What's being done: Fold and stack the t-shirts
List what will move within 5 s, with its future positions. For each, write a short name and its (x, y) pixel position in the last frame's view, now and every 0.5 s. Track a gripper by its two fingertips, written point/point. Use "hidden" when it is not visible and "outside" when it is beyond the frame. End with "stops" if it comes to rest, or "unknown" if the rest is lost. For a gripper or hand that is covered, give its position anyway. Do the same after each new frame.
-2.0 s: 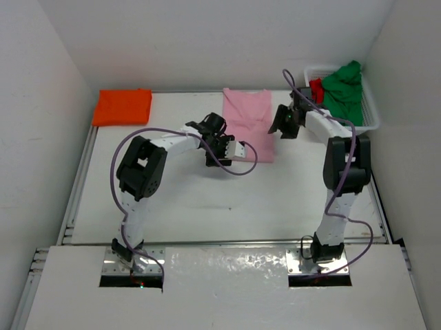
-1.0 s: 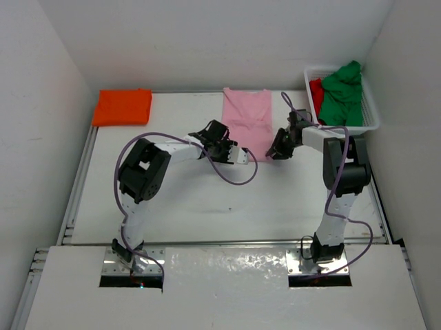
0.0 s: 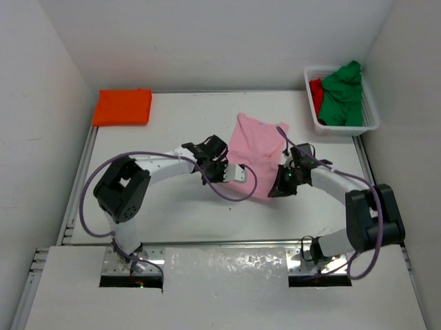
pink t-shirt: (256, 157) (251, 176) (247, 180) (248, 173) (248, 165) (245, 158) (240, 153) (234, 149) (229, 145) stops
robot's left gripper: (216, 181)/(216, 181) (214, 205)/(214, 205) (225, 173)/(225, 173) (223, 155)/(223, 155) (219, 147)/(219, 147) (215, 140)/(218, 142) (202, 109)/(209, 112) (220, 130)/(222, 132) (212, 124)/(220, 127) (201, 104)/(213, 109) (196, 134)/(211, 136)
robot's right gripper: (270, 195)/(270, 195) (273, 212)/(273, 212) (273, 181)/(273, 181) (273, 157)/(273, 157) (268, 142)/(268, 142) (265, 124)/(270, 127) (259, 125)/(259, 125) (250, 133)/(250, 133) (261, 125)/(261, 125) (268, 125)/(271, 126) (257, 144)/(262, 146)

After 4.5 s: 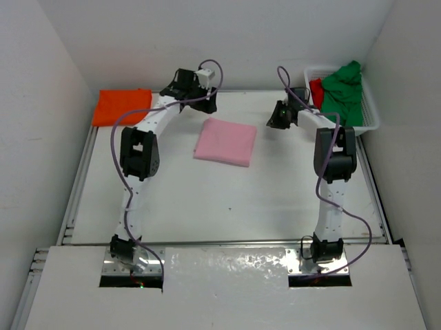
pink t-shirt: (225, 142) (227, 143) (228, 143) (229, 144) (219, 146) (191, 130) (165, 109) (142, 94) (126, 89) (121, 100) (119, 103)
robot's left gripper: (202, 105)/(214, 109) (196, 134)/(210, 136) (206, 136)/(216, 137) (213, 139)/(220, 138) (215, 144)/(215, 144) (178, 123)/(179, 123) (162, 99)/(162, 99) (137, 84)/(137, 84) (120, 83)/(120, 83) (107, 100)/(107, 100) (88, 97)/(109, 96)
robot's right gripper: (268, 124)/(271, 125) (256, 143)/(262, 145) (258, 147)/(264, 149) (251, 149)/(256, 151) (253, 151)/(258, 154) (266, 156)/(272, 158) (269, 155)/(275, 157) (275, 157)/(281, 159) (269, 151)/(276, 152) (265, 150)/(272, 151) (263, 151)/(270, 151)

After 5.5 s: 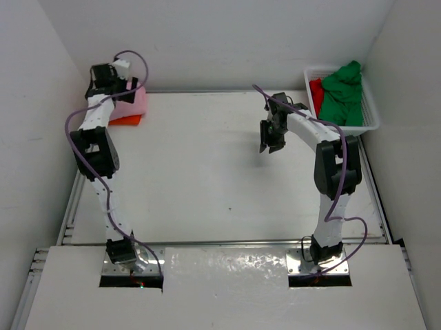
green t-shirt: (342, 97) (342, 97) (342, 97) (342, 97) (342, 95) (345, 96) (355, 75) (337, 70) (267, 116) (239, 136) (212, 156)
robot's left gripper: (112, 90)/(131, 95) (162, 120)/(176, 130) (167, 147)/(181, 159) (167, 140)/(181, 152) (169, 142)/(182, 153) (169, 143)/(182, 154) (171, 135)/(185, 146) (162, 115)/(180, 124) (134, 102)/(156, 109) (146, 119)/(163, 128) (151, 198)/(157, 217)
robot's right gripper: (262, 151)/(269, 151) (261, 149)/(275, 149) (308, 81)/(323, 86) (333, 82)/(349, 91) (339, 107)/(339, 107) (347, 100)/(347, 100) (374, 51)/(374, 51) outside (247, 36)/(247, 36) (244, 118)/(264, 122) (229, 185)/(239, 181)

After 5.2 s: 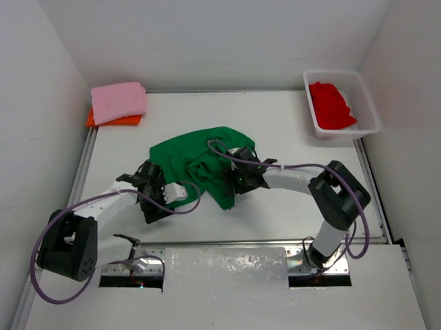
green t-shirt: (202, 163) (203, 159) (214, 131) (232, 124) (218, 156) (223, 162) (228, 169) (231, 172) (230, 172) (228, 164) (230, 118)
robot's left gripper: (151, 199)/(156, 219) (157, 197)/(157, 197) (131, 91)/(131, 91) (89, 58)/(89, 58) (117, 65)/(117, 65) (148, 108)/(153, 111) (154, 92)/(167, 101) (150, 202)/(150, 218) (155, 206)/(154, 223) (156, 204)/(156, 204) (141, 72)/(141, 72)
robot's right gripper: (227, 194)/(240, 190) (228, 191)/(228, 191) (292, 94)/(292, 94) (364, 72)/(364, 72) (326, 72)/(326, 72) (256, 86)/(272, 81) (278, 101)/(303, 99) (286, 194)/(310, 198) (280, 219)/(300, 225) (278, 217)/(278, 217) (286, 72)/(286, 72)

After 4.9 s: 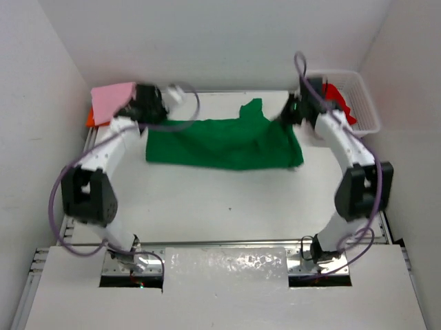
green t-shirt: (227, 141) (238, 51) (228, 115) (222, 151) (220, 155) (218, 151) (217, 150) stops
robot's left gripper: (158, 148)/(158, 148) (126, 24)/(126, 24) (140, 97)/(140, 97) (141, 188)/(141, 188) (139, 181)/(139, 181) (136, 172)/(140, 175) (134, 160)/(142, 168) (145, 179)/(149, 189) (143, 178)/(145, 182) (142, 167)/(142, 167) (144, 165)/(144, 165)
robot's right gripper: (277, 152)/(277, 152) (308, 20)/(308, 20) (294, 107)/(294, 107) (281, 207)/(281, 207) (274, 176)/(274, 176) (268, 158)/(269, 158) (269, 148)/(279, 148) (273, 172)/(284, 172) (276, 172)/(277, 172) (279, 165)/(279, 165) (275, 151)/(275, 151)

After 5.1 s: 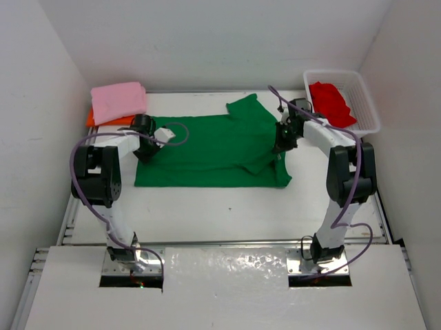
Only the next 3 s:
robot's left gripper: (144, 161)/(145, 161) (128, 147)/(137, 152) (126, 175)/(140, 178) (137, 175)/(143, 176) (141, 176)/(141, 176) stops
robot's right gripper: (275, 151)/(275, 151) (274, 141)/(283, 143) (291, 174)/(296, 176) (284, 180)/(284, 180) (303, 176)/(303, 176) (304, 161)/(306, 161) (281, 181)/(289, 180)

